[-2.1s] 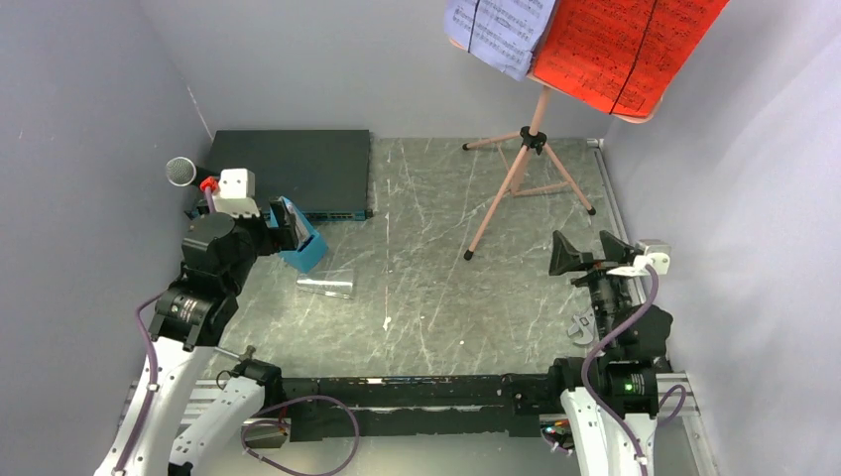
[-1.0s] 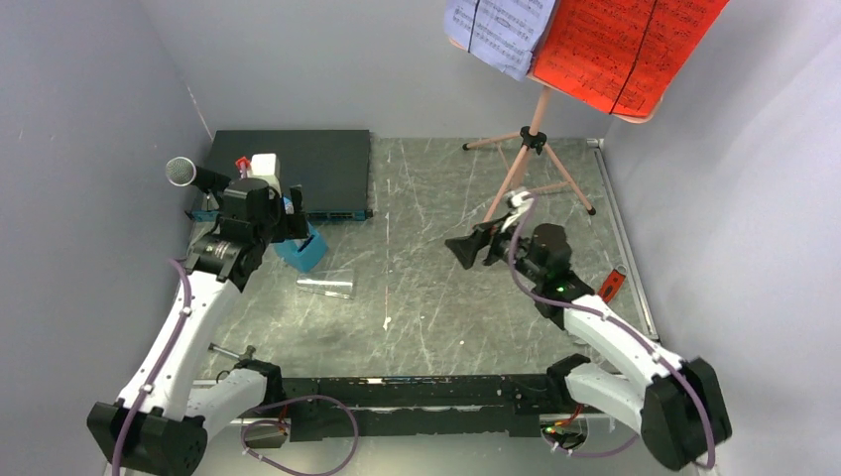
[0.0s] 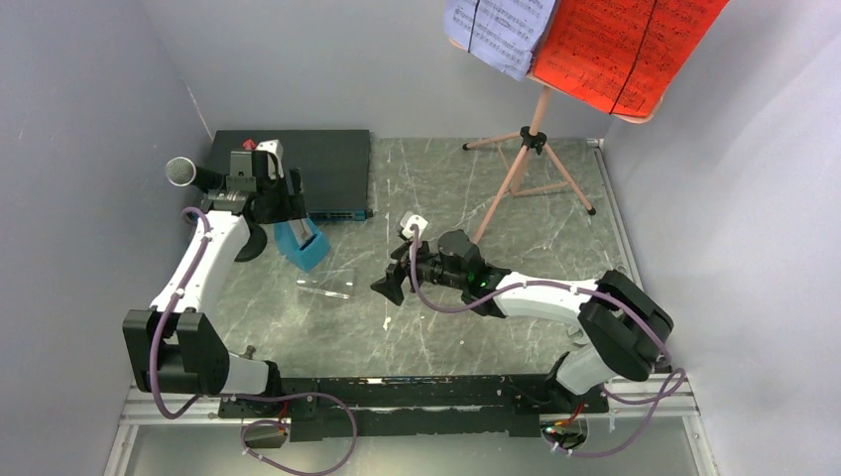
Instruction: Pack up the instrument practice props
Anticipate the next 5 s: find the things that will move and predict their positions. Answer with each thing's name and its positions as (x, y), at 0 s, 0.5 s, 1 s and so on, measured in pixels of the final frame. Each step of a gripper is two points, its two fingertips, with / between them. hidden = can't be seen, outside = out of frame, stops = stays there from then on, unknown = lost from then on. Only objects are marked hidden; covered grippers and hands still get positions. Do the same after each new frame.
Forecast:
blue metronome: (301, 238) (316, 236) (326, 234) (328, 233) (324, 233) (317, 234) (316, 235) (315, 235) (315, 235) (316, 235) (334, 242)
robot's left gripper: (274, 216)/(307, 211) (297, 218)/(320, 218) (320, 225)/(345, 230) (278, 212)/(315, 214) (279, 213)/(316, 215) (279, 213)/(316, 215) (288, 207)/(324, 207) (292, 211)/(327, 211) (293, 213)/(325, 212) (293, 216)/(325, 216) (309, 219)/(329, 221)
robot's right gripper: (371, 285)/(390, 256) (360, 297)/(377, 264) (360, 294)/(380, 263) (330, 251)/(354, 222) (311, 225)/(332, 201) (336, 239)/(342, 231) (349, 247)/(369, 222) (368, 268)/(389, 241) (366, 268)/(387, 241) (365, 270)/(386, 242) (369, 277)/(391, 247)

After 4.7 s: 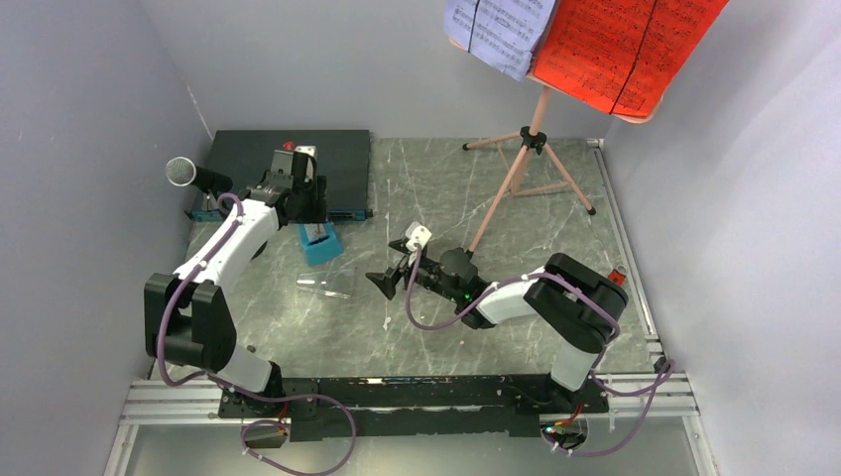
blue metronome: (318, 234) (349, 250) (408, 260) (439, 262) (439, 260) (439, 259) (428, 260) stops
robot's left gripper: (296, 217)/(322, 218) (330, 232)/(350, 235) (387, 247)/(403, 257) (425, 252)/(429, 260) (414, 234)/(431, 254) (409, 253)/(426, 266) (412, 261)/(419, 265) (404, 255)/(411, 259) (396, 251)/(407, 258) (371, 247)/(394, 258) (356, 240)/(385, 252)
robot's right gripper: (365, 274)/(387, 244) (378, 281)/(401, 251) (410, 280)/(438, 254) (446, 277)/(480, 259) (461, 259)/(498, 247) (465, 249)/(500, 244) (443, 256)/(476, 247) (416, 275)/(447, 261) (412, 277)/(439, 254) (423, 245)/(447, 219) (407, 242)/(422, 218)

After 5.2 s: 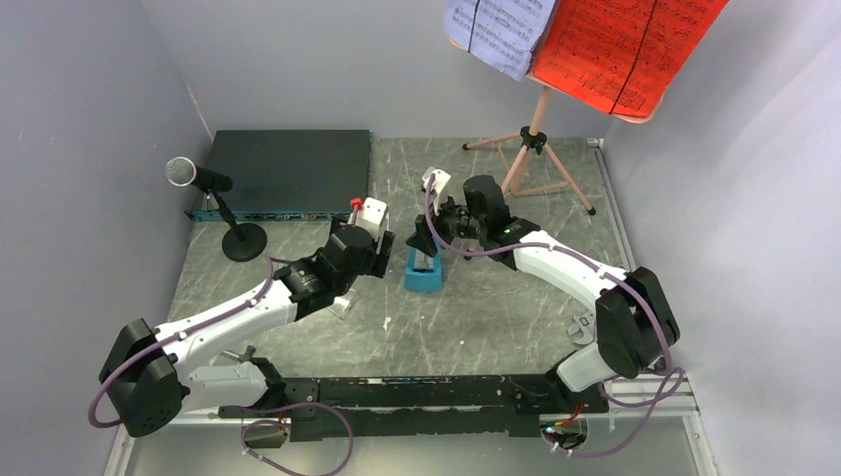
robot's left gripper: (353, 240)/(383, 250) (350, 239)/(381, 249) (356, 240)/(386, 252) (359, 238)/(389, 250) (372, 245)/(400, 260) (382, 263)/(404, 280) (391, 258)/(410, 272) (399, 253)/(409, 262) (410, 249)/(415, 254) (417, 247)/(419, 249) (419, 246)/(420, 248)
robot's right gripper: (406, 242)/(419, 222) (405, 244)/(417, 232) (413, 234)/(430, 228) (401, 223)/(436, 206) (435, 235)/(464, 218) (433, 246)/(457, 230) (425, 240)/(443, 228) (425, 240)/(440, 230) stops

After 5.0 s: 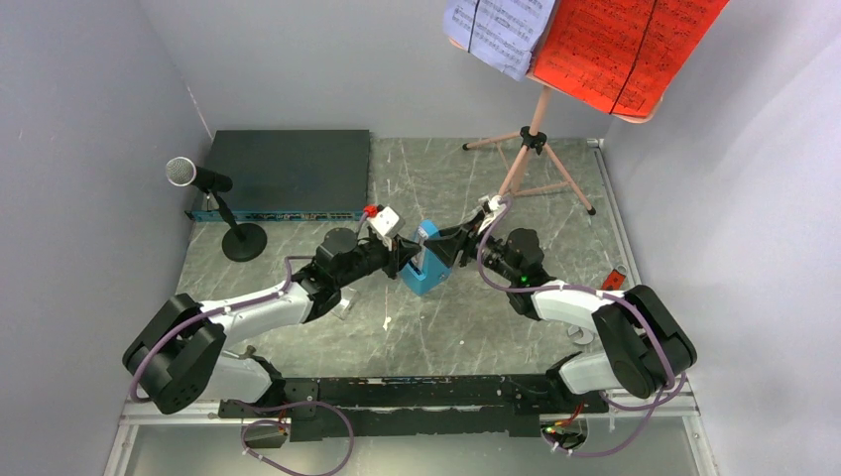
robot's left gripper: (419, 246)/(420, 248) (421, 245)/(422, 246) (422, 246)/(423, 248) (423, 239)/(424, 240) (418, 235)/(421, 237) (409, 230)/(417, 236) (374, 236)/(399, 243) (317, 259)/(353, 250) (299, 282)/(330, 263) (298, 297)/(321, 273) (302, 298)/(319, 277)
robot's right gripper: (425, 241)/(437, 232) (430, 247)/(447, 235) (428, 250)/(442, 239) (428, 250)/(442, 239) (429, 250)/(442, 239) (428, 250)/(443, 239) (428, 253)/(447, 238) (434, 249)/(459, 233) stops

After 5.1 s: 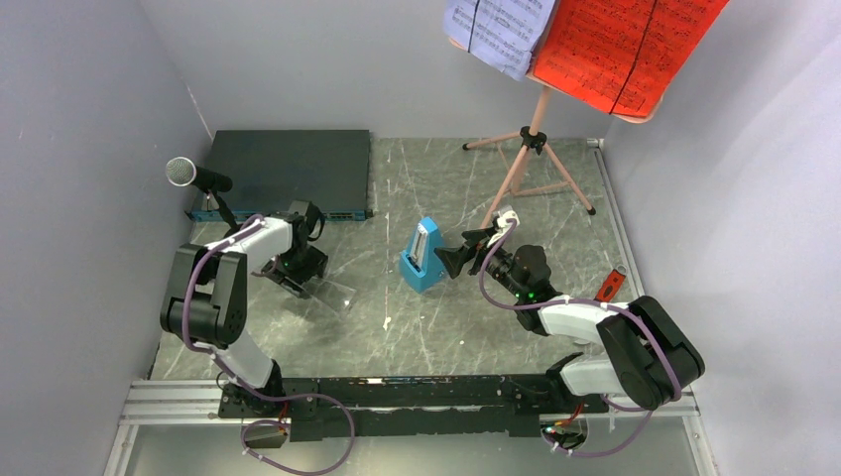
clear plastic metronome cover: (331, 296) (326, 294) (332, 275) (363, 230) (385, 242) (403, 246) (410, 246) stops
robot's left gripper: (303, 297)/(318, 278) (305, 294)/(316, 280) (309, 248)/(323, 237) (353, 225)/(370, 225) (384, 225)/(398, 233) (404, 224)/(415, 239) (409, 223)/(419, 239) (410, 226)/(420, 242) stops

